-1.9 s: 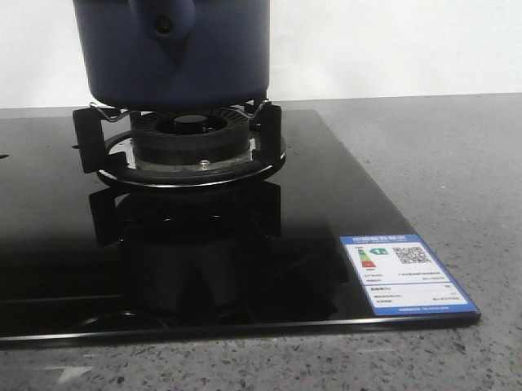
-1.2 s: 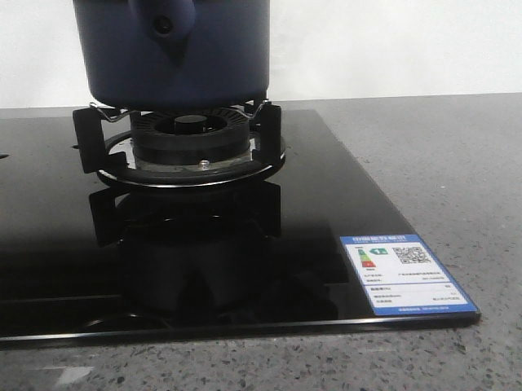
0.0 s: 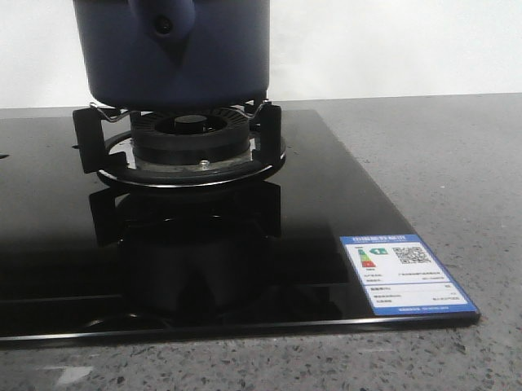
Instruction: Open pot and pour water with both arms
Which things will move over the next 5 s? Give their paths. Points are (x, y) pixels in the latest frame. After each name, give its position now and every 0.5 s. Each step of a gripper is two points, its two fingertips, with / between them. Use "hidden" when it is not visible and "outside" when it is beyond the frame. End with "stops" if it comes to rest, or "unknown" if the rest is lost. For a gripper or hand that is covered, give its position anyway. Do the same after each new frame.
light blue ribbed cup: hidden hidden hidden hidden (501, 62) (494, 86) (496, 93) stops
right gripper: outside outside outside outside (478, 71)/(497, 65) (465, 102)/(485, 94) (469, 101)/(490, 94) outside outside outside outside

